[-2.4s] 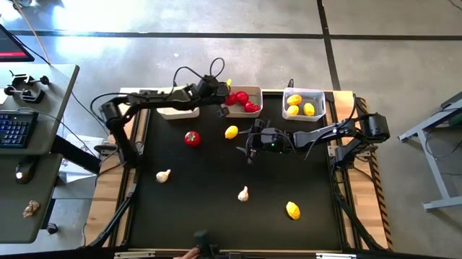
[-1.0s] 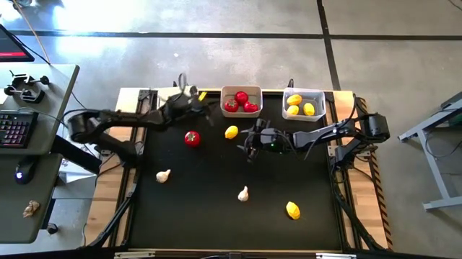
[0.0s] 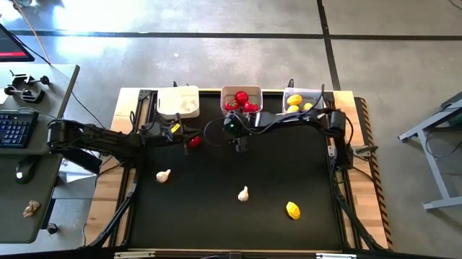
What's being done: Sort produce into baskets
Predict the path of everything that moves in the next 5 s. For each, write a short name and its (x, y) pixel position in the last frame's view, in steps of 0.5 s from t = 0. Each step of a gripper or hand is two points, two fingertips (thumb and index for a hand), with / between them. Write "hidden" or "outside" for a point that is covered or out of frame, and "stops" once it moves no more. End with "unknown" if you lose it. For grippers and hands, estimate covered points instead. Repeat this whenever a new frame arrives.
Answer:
left gripper: (201, 130)/(202, 132) (201, 131)/(202, 133) (201, 132)/(202, 134) (201, 132)/(201, 134) (201, 132)/(201, 134) (201, 132)/(201, 134) (201, 131)/(201, 133) (201, 130)/(201, 133) (198, 139)/(198, 144) (194, 152)/(191, 162) (190, 166)/(185, 181)
right gripper: (231, 124)/(230, 141) (232, 126)/(231, 139) (254, 112)/(252, 123) (276, 106)/(273, 117) (297, 102)/(292, 114) (306, 103)/(300, 115) (306, 105)/(297, 118) (302, 105)/(292, 118) (291, 108)/(283, 119) (276, 113)/(272, 120) (261, 119)/(260, 122)

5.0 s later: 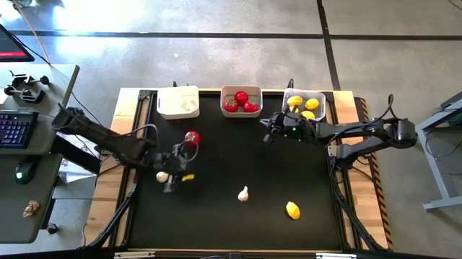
left gripper: (190, 166)/(185, 181) (182, 167)/(176, 183) (174, 167)/(166, 184) (167, 168)/(159, 185) (166, 170)/(160, 182) (166, 167)/(162, 177) (167, 144)/(165, 154) (167, 117)/(169, 127) (166, 101)/(172, 110) (176, 108)/(181, 118) (187, 115)/(190, 125)
right gripper: (261, 119)/(260, 122) (260, 124)/(259, 126) (259, 128)/(258, 131) (258, 132)/(257, 135) (258, 132)/(258, 135) (258, 132)/(258, 135) (258, 132)/(258, 135) (259, 133)/(258, 135) (259, 133)/(258, 136) (259, 136)/(259, 140) (260, 139)/(259, 143)

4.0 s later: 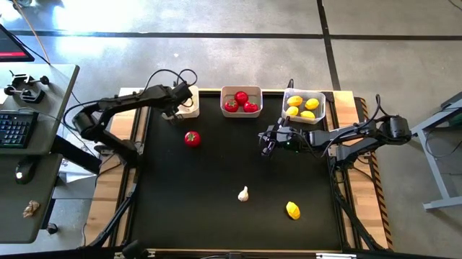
yellow lemon: (293, 210) (293, 210) (293, 210) (293, 210) (293, 210) (294, 211) (295, 215) (293, 215) hidden hidden (304, 108)
left gripper: (166, 101)/(172, 110) (176, 108)/(181, 118) (187, 115)/(190, 125) (196, 126)/(198, 136) (202, 137)/(203, 146) (204, 142)/(206, 150) (205, 141)/(206, 149) (206, 140)/(206, 147) (204, 138)/(205, 145) (202, 133)/(204, 140) (202, 133)/(204, 141)
right gripper: (259, 133)/(258, 136) (259, 136)/(259, 140) (260, 139)/(259, 143) (264, 149)/(264, 157) (274, 173)/(280, 186) (285, 198)/(296, 211) (287, 210)/(299, 219) (282, 199)/(292, 208) (272, 140)/(273, 152) (297, 103)/(292, 114) (305, 102)/(299, 113)

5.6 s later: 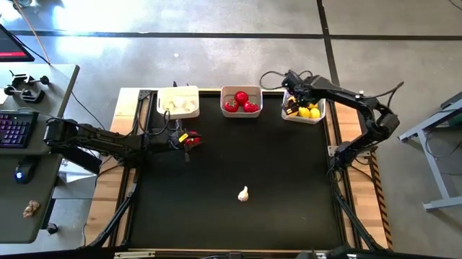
white garlic bulb: (243, 195) (243, 195) (243, 195) (243, 195) (244, 196) (243, 190) (237, 167) (228, 152) (220, 138) (214, 129) (213, 129)
left gripper: (202, 135)/(204, 142) (200, 135)/(202, 142) (201, 137)/(203, 142) (202, 137)/(203, 142) (202, 137)/(203, 142) (202, 138)/(203, 143) (202, 140)/(203, 145) (203, 133)/(205, 142) (205, 126)/(207, 139) (208, 122)/(211, 137) (213, 123)/(215, 136)
right gripper: (305, 102)/(294, 115) (258, 113)/(251, 129) (250, 155)/(250, 171) (241, 185)/(247, 202) (240, 190)/(245, 202) (240, 186)/(243, 196) (235, 162)/(237, 173) (227, 148)/(228, 157) (220, 133)/(220, 142) (216, 124)/(215, 133) (215, 124)/(214, 133)

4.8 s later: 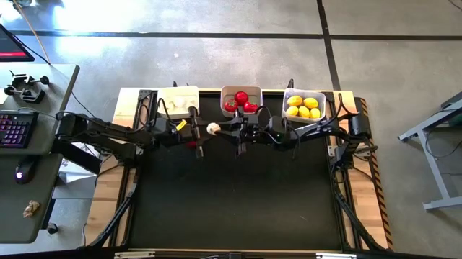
white garlic bulb: (214, 129) (213, 129) (212, 125) (212, 120) (211, 114) (202, 103) (183, 95) (180, 97) stops
left gripper: (212, 122)/(214, 137) (214, 124)/(215, 135) (213, 120)/(214, 130) (211, 116)/(214, 125) (209, 110)/(212, 119) (201, 100)/(204, 108) (179, 92)/(184, 100) (178, 94)/(183, 101) (181, 95)/(186, 101) (185, 97)/(188, 100) (188, 98)/(190, 100)
right gripper: (215, 124)/(214, 133) (214, 124)/(214, 134) (216, 119)/(214, 130) (219, 114)/(214, 127) (221, 108)/(215, 122) (226, 100)/(220, 115) (228, 104)/(222, 117) (226, 105)/(220, 119) (215, 115)/(210, 129) (204, 124)/(200, 139) (192, 132)/(190, 148)

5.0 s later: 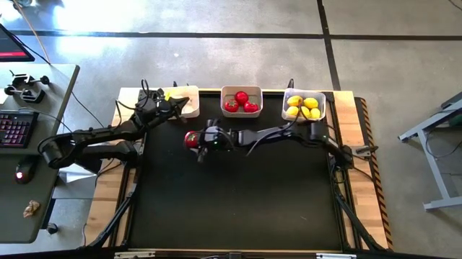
red tomato: (192, 139) (192, 139) (191, 140) (196, 140) hidden hidden hidden hidden (229, 97) (230, 97) hidden
right gripper: (192, 132)/(190, 148) (190, 130)/(188, 147) (191, 132)/(190, 147) (196, 133)/(194, 147) (222, 99)/(219, 112) (232, 92)/(226, 105) (231, 92)/(225, 105) (232, 92)/(225, 106) (234, 91)/(226, 108) (235, 91)/(227, 108) (227, 97)/(222, 113)
operator's hand: outside outside outside outside outside (240, 248)/(250, 244) (240, 250)/(250, 245) (242, 251)/(251, 248) (245, 251)/(253, 247) (248, 255)/(253, 249) outside

